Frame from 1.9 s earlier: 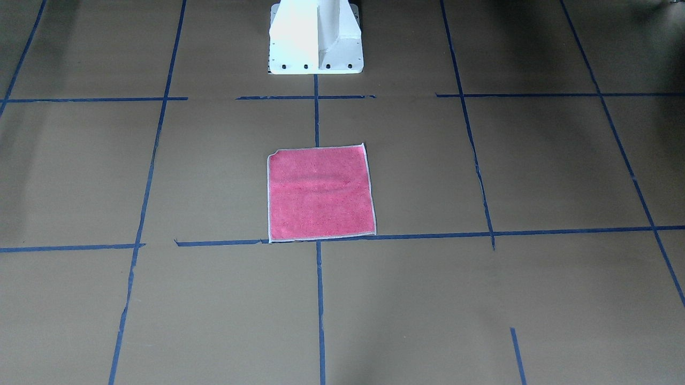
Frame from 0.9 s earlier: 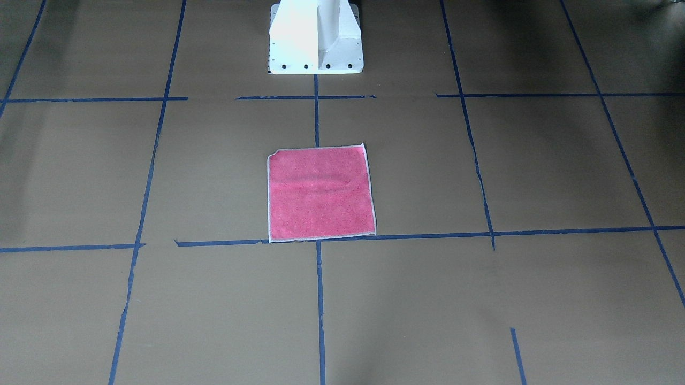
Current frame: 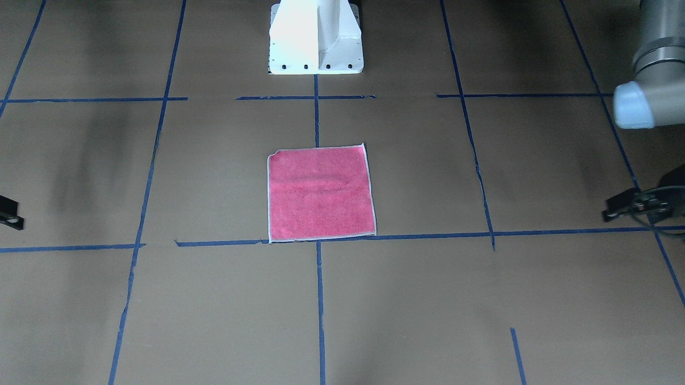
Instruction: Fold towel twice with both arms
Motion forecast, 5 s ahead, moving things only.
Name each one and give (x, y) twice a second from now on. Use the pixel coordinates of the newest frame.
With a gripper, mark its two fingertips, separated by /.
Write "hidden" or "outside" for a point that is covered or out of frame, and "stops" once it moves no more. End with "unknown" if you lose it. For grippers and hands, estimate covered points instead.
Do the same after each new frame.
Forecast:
robot's left gripper: (650, 219)/(607, 217) (527, 219)/(487, 223) (426, 188)/(390, 201) (385, 157)/(355, 177) (372, 139)/(347, 161) (374, 128)/(350, 148) (373, 128)/(349, 147) (378, 133)/(353, 152) (376, 137)/(355, 152) (372, 141)/(358, 151) (369, 143)/(361, 149)
robot's right gripper: (19, 225)/outside (128, 229)/(80, 234) (211, 199)/(169, 195) (259, 166)/(223, 157) (273, 154)/(240, 143) (277, 149)/(245, 138) stops

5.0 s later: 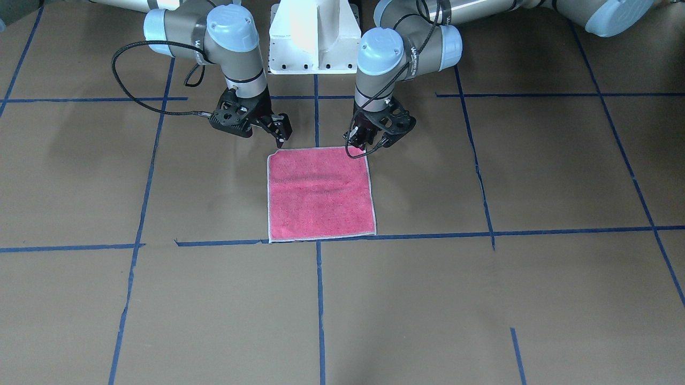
robot's right gripper: (280, 146)/(248, 136) (281, 145)/(248, 135) (280, 145)/(248, 135) (281, 145)/(248, 135) (281, 144)/(249, 135) (281, 144)/(249, 134) (279, 148)/(247, 137) (281, 159)/(249, 148) (292, 162)/(260, 152) (292, 162)/(263, 152) (286, 161)/(269, 155)

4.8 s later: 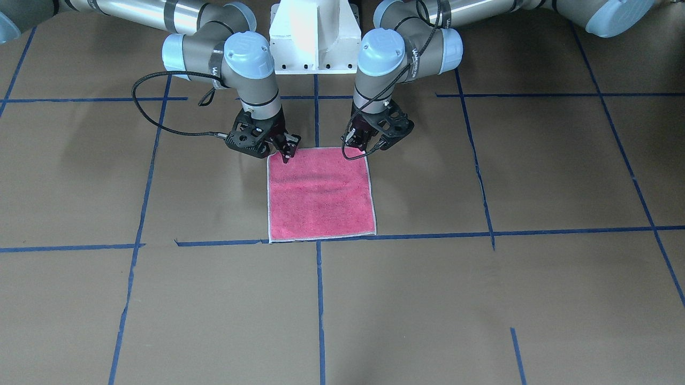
robot's left gripper: (361, 149)/(361, 149) (362, 149)/(361, 149) (362, 150)/(361, 150) (361, 150)/(361, 150) (361, 150)/(361, 150) (361, 151)/(361, 151) (360, 155)/(360, 155) (361, 160)/(360, 160) (361, 166)/(361, 166) (361, 177)/(360, 178) (363, 186)/(363, 186)
robot's right gripper: (288, 161)/(267, 154) (280, 160)/(274, 158) (279, 161)/(271, 158) (275, 158)/(274, 158) (273, 159)/(273, 159) (273, 158)/(273, 158) (271, 160)/(271, 160) (270, 165)/(270, 165) (269, 171)/(269, 171) (267, 179)/(267, 179) (269, 191)/(269, 191)

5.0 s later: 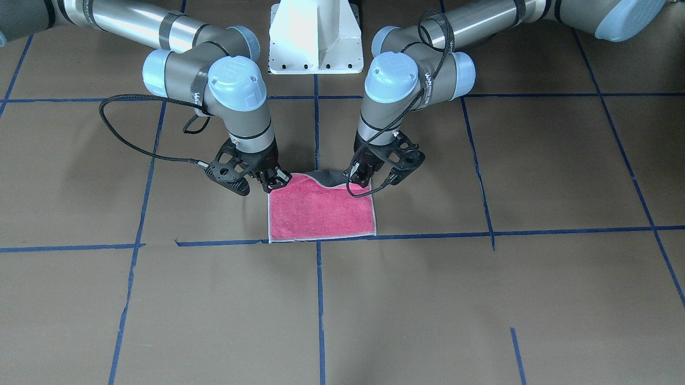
pink and grey towel: (321, 205) (321, 208) (321, 211) (321, 213) (321, 215) (320, 217) (315, 220) stops
robot's left gripper: (363, 186)/(362, 186) (367, 197)/(367, 197) (365, 204)/(365, 204) (367, 211)/(367, 211) (372, 219)/(372, 220) (374, 222)/(373, 223) (386, 217)/(365, 232) (392, 213)/(363, 233) (405, 207)/(375, 225) (415, 193)/(383, 207) (397, 180)/(365, 192)
robot's right gripper: (270, 190)/(270, 190) (263, 201)/(263, 201) (264, 211)/(264, 211) (267, 223)/(267, 223) (261, 231)/(261, 231) (259, 233)/(259, 233) (255, 238)/(254, 238) (266, 244)/(242, 234) (232, 252)/(195, 237) (196, 232)/(157, 220) (185, 213)/(147, 202)

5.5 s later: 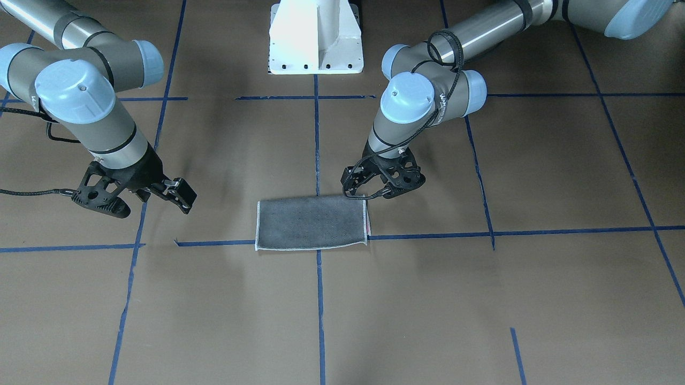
pink and grey towel: (311, 222) (311, 222) (311, 222) (311, 222) (311, 222) (311, 222) (308, 223) (301, 223) (295, 225) (289, 226) (286, 227)
robot's left gripper: (383, 181)/(352, 192) (374, 189)/(350, 198) (371, 193)/(351, 202) (368, 195)/(354, 202) (361, 198)/(360, 199) (358, 201)/(358, 202) (346, 202)/(345, 202) (318, 205)/(317, 205) (295, 211)/(294, 211) (277, 210)/(276, 210) (264, 211)/(264, 211)
robot's right gripper: (188, 211)/(149, 200) (189, 210)/(151, 199) (190, 209)/(152, 199) (191, 208)/(153, 198) (191, 207)/(153, 197) (191, 207)/(153, 197) (191, 202)/(153, 193) (177, 194)/(137, 186) (150, 188)/(108, 182) (142, 187)/(100, 181) (143, 185)/(102, 180)

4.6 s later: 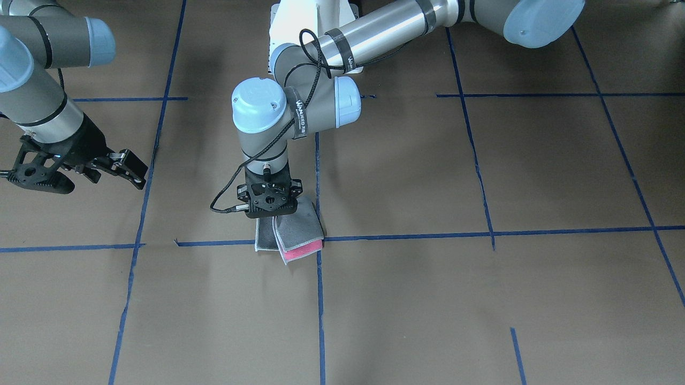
robot's left gripper: (274, 212)/(273, 212) (261, 210)/(260, 210) (258, 206)/(257, 206) (280, 212)/(256, 211) (340, 203)/(299, 202) (445, 178)/(402, 177) (561, 170)/(512, 167) (682, 165)/(630, 161) outside outside outside
robot's right gripper: (142, 186)/(100, 181) (144, 184)/(102, 179) (145, 183)/(103, 179) (145, 185)/(103, 180) (146, 185)/(103, 180) (130, 188)/(87, 184) (33, 194)/outside outside outside outside outside

